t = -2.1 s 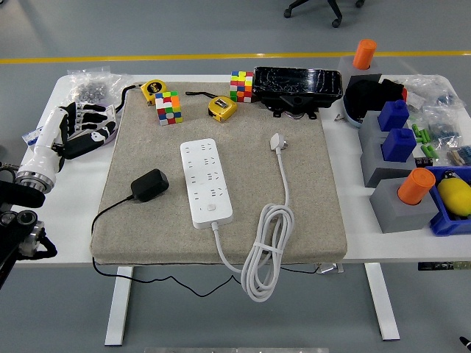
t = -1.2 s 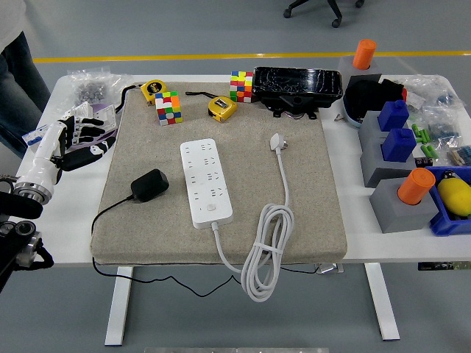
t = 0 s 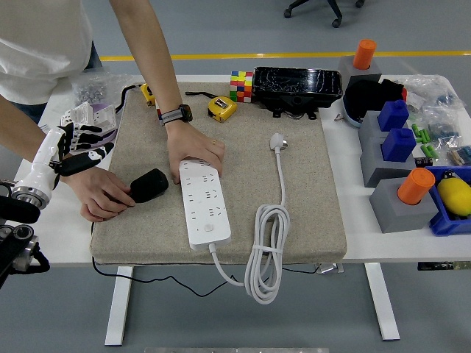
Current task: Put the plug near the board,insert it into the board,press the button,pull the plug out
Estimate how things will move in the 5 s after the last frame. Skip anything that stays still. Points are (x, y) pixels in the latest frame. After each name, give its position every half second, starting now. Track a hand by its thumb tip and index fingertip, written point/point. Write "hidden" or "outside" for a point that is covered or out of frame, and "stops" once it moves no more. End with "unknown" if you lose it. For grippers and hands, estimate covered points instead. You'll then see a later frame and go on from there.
black power adapter plug: (149, 185) (149, 185) (149, 185) (146, 187) (155, 198) (169, 190) (171, 189) (167, 189) stops
white power strip: (205, 203) (202, 193) (200, 175) (199, 176) (199, 182) (211, 192) stops
human hand on the right: (177, 182)/(220, 175) (174, 173)/(217, 166) (171, 149)/(214, 147) (169, 150)/(213, 147) (169, 157)/(212, 153) (181, 167)/(223, 160) (185, 165)/(227, 159) (185, 165)/(228, 157) (183, 164)/(226, 157) (180, 157)/(228, 158) (184, 158)/(228, 158)
human hand on the left: (130, 190)/(135, 204) (129, 194)/(132, 202) (129, 194)/(132, 202) (125, 194)/(128, 201) (130, 198)/(132, 205) (148, 197)/(152, 204) (151, 194)/(154, 203) (147, 194)/(148, 203) stops

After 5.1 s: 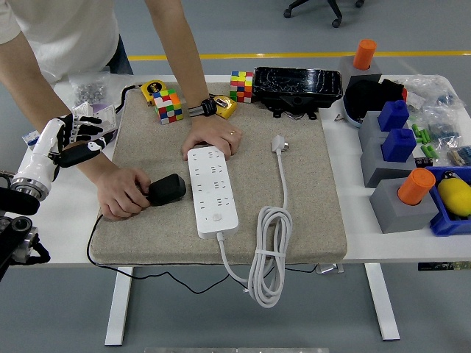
black power adapter plug: (167, 189) (167, 189) (167, 189) (167, 189) (167, 189) (167, 189) (167, 189) (167, 188) (170, 181) (182, 164) (188, 168)
white power strip: (213, 191) (212, 188) (208, 179) stops
left robot hand: (113, 134)/(102, 121) (112, 133)/(101, 119) (112, 131)/(101, 118) (117, 134)/(107, 120) (139, 147)/(131, 130) (167, 187)/(155, 152) (177, 201)/(163, 163) (180, 204)/(169, 169) (180, 191)/(173, 161) (192, 175)/(186, 146) (197, 180)/(190, 150)
human hand on the right: (185, 159)/(227, 158) (184, 156)/(226, 155) (180, 149)/(225, 147) (180, 149)/(226, 147) (180, 140)/(225, 145) (149, 56)/(163, 61) (149, 46)/(155, 50) (154, 49)/(160, 55) (140, 25)/(147, 33) (118, 13)/(123, 21) (110, 4)/(115, 10)
human hand on the left: (148, 192)/(149, 204) (148, 192)/(148, 205) (147, 192)/(147, 205) (135, 177)/(132, 194) (57, 108)/(43, 130) outside outside outside (4, 78)/(1, 84) (10, 105)/(8, 113) (13, 111)/(10, 119)

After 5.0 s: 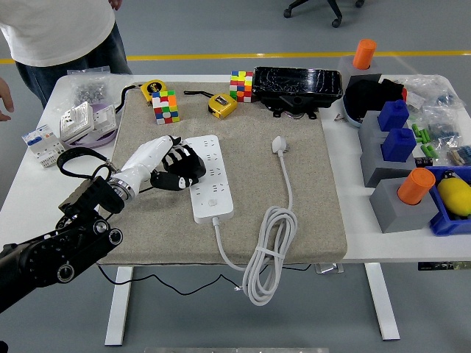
black power adapter plug: (188, 168) (181, 172) (180, 174) (179, 176) (179, 176) (179, 176) (179, 176) (182, 173) (186, 172) stops
left robot hand: (197, 180)/(190, 150) (191, 182)/(186, 152) (188, 184)/(185, 154) (189, 186)/(186, 157) (193, 181)/(191, 142) (179, 175)/(169, 146) (182, 187)/(177, 165) (195, 186)/(187, 166) (207, 183)/(201, 163) (211, 180)/(206, 162) (205, 179)/(200, 161)
human hand on the right: (110, 4)/(115, 10) (129, 7)/(135, 15) (126, 7)/(131, 15) (126, 7)/(131, 15) (124, 7)/(129, 14) (124, 5)/(129, 12) outside outside outside outside outside
human hand on the left: (13, 111)/(10, 119) (32, 88)/(30, 96) (35, 86)/(32, 96) (37, 85)/(35, 95) (39, 85)/(38, 94) (47, 85)/(45, 93) (69, 68)/(64, 76) (142, 46)/(137, 53) (190, 16)/(190, 24) (211, 52)/(211, 69) (222, 117)/(218, 143)

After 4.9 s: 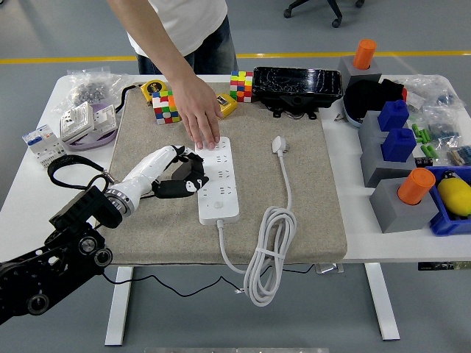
black power adapter plug: (188, 175) (188, 175) (193, 173) stops
left robot hand: (208, 178)/(203, 160) (193, 185)/(188, 164) (210, 183)/(202, 162) (223, 182)/(218, 163) (229, 179)/(224, 160) (222, 185)/(222, 163) (208, 215)/(219, 184) (209, 225)/(222, 199) (211, 226)/(222, 206) (213, 222)/(224, 201) (212, 224)/(224, 201)
human hand on the left: (222, 117)/(218, 143) (222, 118)/(219, 146) (222, 119)/(221, 146) (226, 121)/(228, 148) (230, 124)/(234, 149) stops

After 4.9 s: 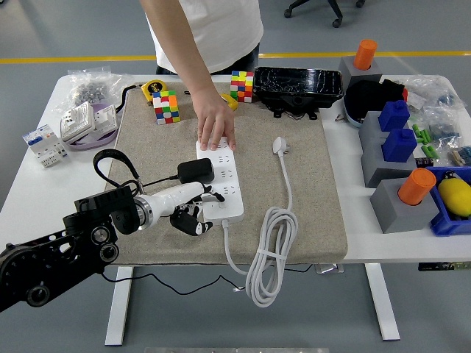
left robot hand: (212, 224)/(224, 200) (213, 225)/(224, 204) (215, 215)/(225, 196) (222, 194)/(228, 177) (219, 200)/(224, 180) (216, 222)/(224, 205) (213, 223)/(222, 204) (214, 223)/(224, 203) (218, 217)/(227, 199) (208, 173)/(213, 150) (219, 189)/(210, 146)

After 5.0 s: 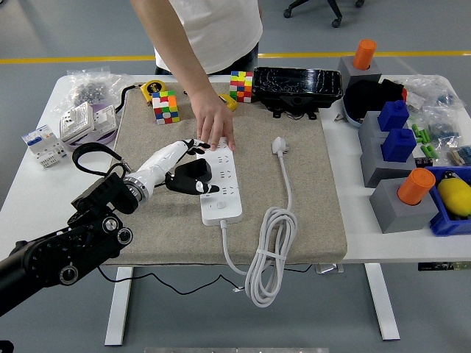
black power adapter plug: (194, 172) (194, 172) (194, 171) (191, 163) (166, 165) (161, 177) stops
left robot hand: (219, 189)/(210, 146) (217, 187)/(210, 151) (206, 180)/(205, 152) (203, 169)/(205, 146) (179, 169)/(180, 146) (175, 171)/(168, 140) (153, 131)/(122, 91) (76, 95)/(60, 85) (59, 93)/(43, 84) (57, 98)/(41, 88) (56, 99)/(41, 90)
human hand on the right: (256, 13)/(260, 19) (256, 13)/(260, 19) (256, 13)/(260, 19) (257, 15)/(260, 21) (249, 31)/(254, 38) (160, 56)/(170, 63) (13, 50)/(24, 54) outside outside outside outside
human hand on the left: (230, 124)/(233, 150) (230, 124)/(233, 150) (230, 124)/(233, 150) (227, 119)/(229, 143) (187, 81)/(179, 93) (60, 4)/(51, 10) outside outside outside outside outside

